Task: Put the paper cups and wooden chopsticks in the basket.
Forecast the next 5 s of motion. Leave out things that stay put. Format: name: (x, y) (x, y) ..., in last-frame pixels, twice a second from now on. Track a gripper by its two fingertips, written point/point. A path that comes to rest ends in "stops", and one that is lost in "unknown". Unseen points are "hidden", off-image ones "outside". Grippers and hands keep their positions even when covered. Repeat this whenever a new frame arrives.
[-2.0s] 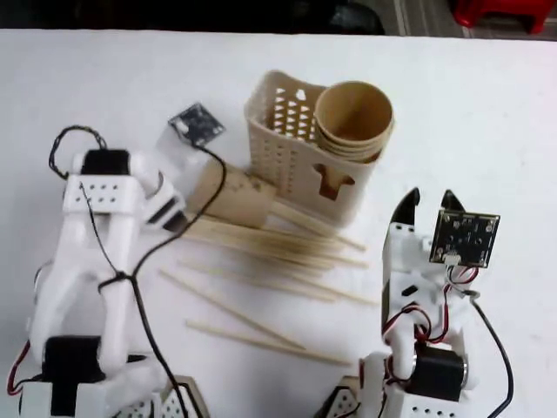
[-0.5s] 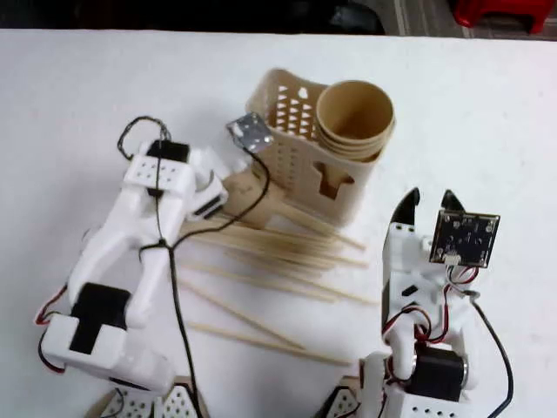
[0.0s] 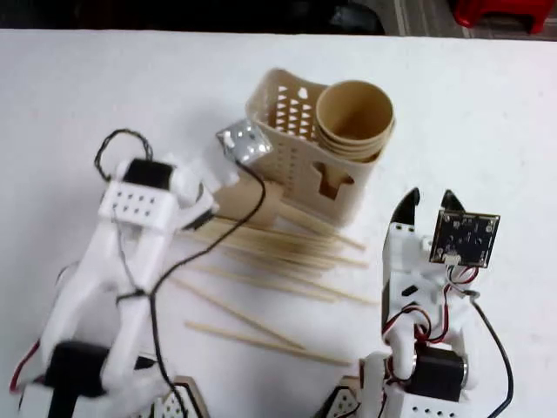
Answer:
brown paper cup: (243, 196) (243, 196) (250, 200) (254, 200) (242, 180) (231, 161) (252, 127) (294, 83) (303, 76) (297, 82) (290, 73)
left gripper: (218, 185)/(228, 214) (216, 186)/(225, 216) (228, 192)/(235, 212) (234, 195)/(240, 205) (219, 181)/(226, 191) (204, 167)/(213, 176) (222, 138)/(231, 147) (262, 99)/(271, 108) (280, 98)/(290, 107) (285, 99)/(295, 108) (285, 90)/(295, 99)

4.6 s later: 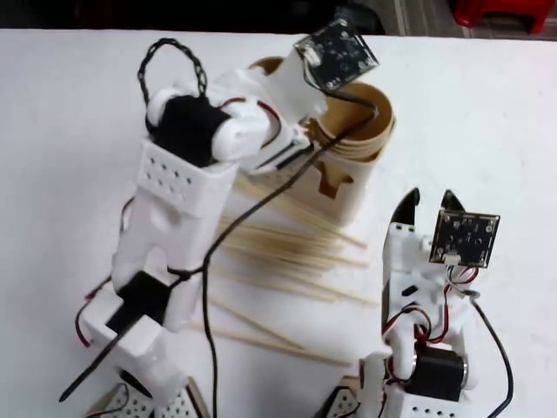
brown paper cup: (296, 83) (288, 70) (280, 57) (335, 101) (350, 108) (353, 110) stops
left gripper: (285, 99)/(295, 108) (285, 88)/(295, 97) (285, 77)/(295, 85) (332, 122)/(341, 131) (341, 109)/(370, 135) (332, 87)/(366, 113) (235, 100)/(263, 124) (122, 169)/(132, 169) (120, 212)/(131, 214) (89, 219)/(100, 219) (82, 219)/(93, 218)
right gripper: (417, 187)/(448, 189) (417, 187)/(448, 189) (417, 187)/(448, 189) (417, 187)/(448, 189) (417, 187)/(448, 189) (417, 187)/(448, 189) (417, 187)/(448, 189) (374, 192)/(407, 183) (294, 219)/(323, 205) (230, 227)/(255, 208) (222, 241)/(245, 214)

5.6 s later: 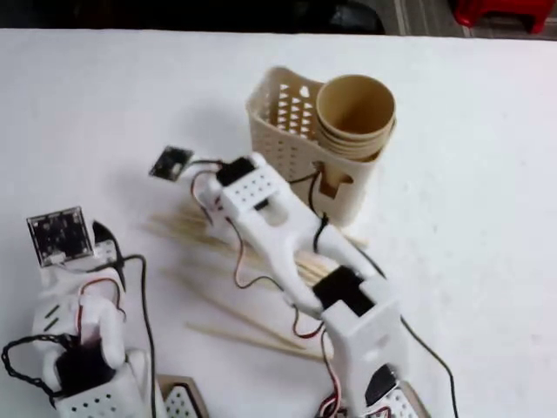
wooden chopstick: hidden hidden (247, 221) (233, 231) (233, 231) (245, 218) (249, 219) (244, 217) (225, 162) (225, 65) (265, 35)
right gripper: (230, 226)/(245, 209) (223, 200)/(232, 193) (214, 159)/(226, 149) (218, 138)/(239, 122) (223, 209)/(244, 190) (238, 219)/(256, 200) (240, 219)/(252, 207) (236, 216)/(243, 210) (223, 168)/(230, 161) (222, 63)/(232, 59) (250, 0)/(261, 0)

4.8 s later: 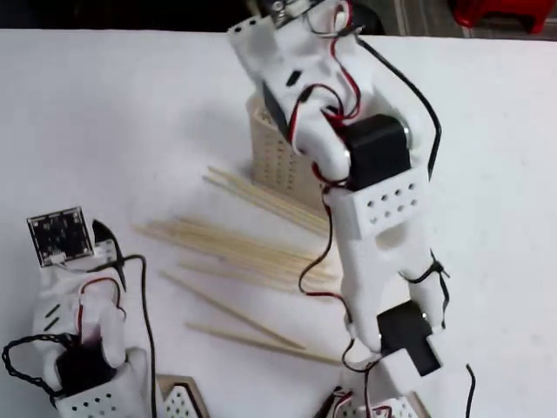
brown paper cup: hidden hidden (355, 110) (355, 110) (355, 110) (355, 110) (357, 106) (366, 92) (368, 89) (361, 100) (355, 109)
beige plastic basket: (317, 146) (317, 146) (317, 146) (317, 146) (317, 146) (317, 146) (318, 144) (324, 136) (325, 134) (320, 141) (316, 145)
wooden chopstick: (265, 35) hidden (273, 53) (273, 66) (278, 92) (280, 103) (282, 100) (290, 91) (291, 88) (286, 95) (282, 101)
wooden chopstick: (292, 210) (292, 210) (292, 210) (292, 210) (292, 210) (292, 210) hidden (292, 215) (292, 222) hidden hidden
wooden chopstick: (275, 211) (275, 211) (275, 211) (275, 211) (275, 211) (275, 211) hidden (275, 217) (274, 222) (268, 227) (263, 231)
right gripper: (245, 0)/(257, 0) (257, 0)/(268, 0) (261, 20)/(273, 16) (261, 61)/(276, 56) (254, 125)/(273, 113) (229, 182)/(249, 167) (225, 204)/(244, 185) (234, 200)/(249, 183) (234, 201)/(242, 191) (223, 203)/(230, 195) (210, 203)/(217, 196)

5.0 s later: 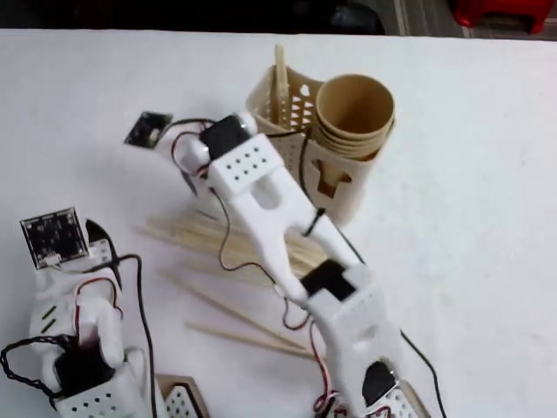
wooden chopstick: hidden hidden (259, 39) (269, 51) (277, 83) (277, 104) stops
wooden chopstick: (299, 281) (299, 281) (299, 281) (299, 281) (299, 281) (299, 281) (299, 281) (299, 281) (299, 281) (296, 265) (291, 264)
wooden chopstick: (211, 250) (211, 250) (211, 250) (211, 250) (211, 250) (211, 250) (211, 250) (211, 250) (211, 250) (210, 254) (199, 264)
left gripper: (75, 220)/(87, 219) (75, 220)/(87, 219) (75, 220)/(87, 219) (75, 220)/(87, 219) (75, 219)/(87, 217) (86, 210)/(103, 210) (131, 202)/(156, 221) (197, 219)/(211, 259) (245, 248)/(246, 288) (259, 256)/(260, 274) (253, 261)/(254, 272)
right gripper: (211, 206)/(218, 199) (213, 148)/(222, 142) (230, 50)/(241, 45) (252, 12)/(265, 8) (265, 76)/(283, 69) (294, 157)/(320, 147) (354, 195)/(382, 189) (405, 203)/(434, 203) (424, 202)/(453, 205) (424, 202)/(453, 205) (430, 204)/(459, 207)

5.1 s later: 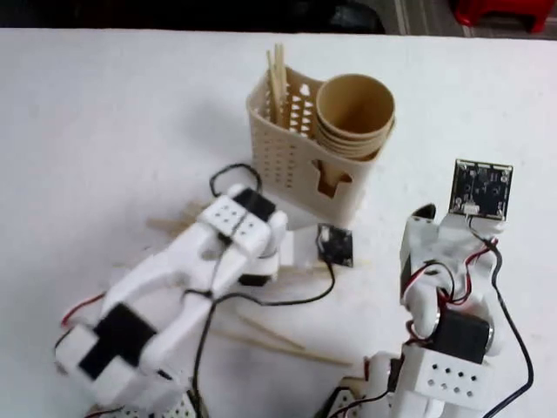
wooden chopstick: (252, 273) (236, 228) (219, 183) (218, 131) (241, 65) (246, 22) hidden (284, 93) (285, 101) stops
wooden chopstick: (290, 266) (268, 213) (246, 159) (252, 150) (300, 209) (320, 229) stops
wooden chopstick: (196, 266) hidden hidden hidden (244, 57) (241, 39) hidden hidden (294, 150) stops
left gripper: (251, 263)/(252, 273) (237, 215)/(240, 225) (223, 168)/(229, 177) (223, 109)/(233, 117) (246, 32)/(259, 38) (256, 0)/(274, 0) (285, 0)/(319, 0) (245, 41)/(279, 50) (111, 106)/(142, 108) (75, 189)/(102, 184) (64, 214)/(94, 206)
right gripper: (433, 205)/(461, 208) (432, 205)/(461, 208) (431, 206)/(460, 209) (431, 206)/(460, 209) (431, 206)/(460, 209) (431, 207)/(459, 209) (429, 208)/(458, 211) (420, 209)/(449, 210) (374, 216)/(402, 209) (295, 250)/(319, 233) (235, 253)/(256, 233)

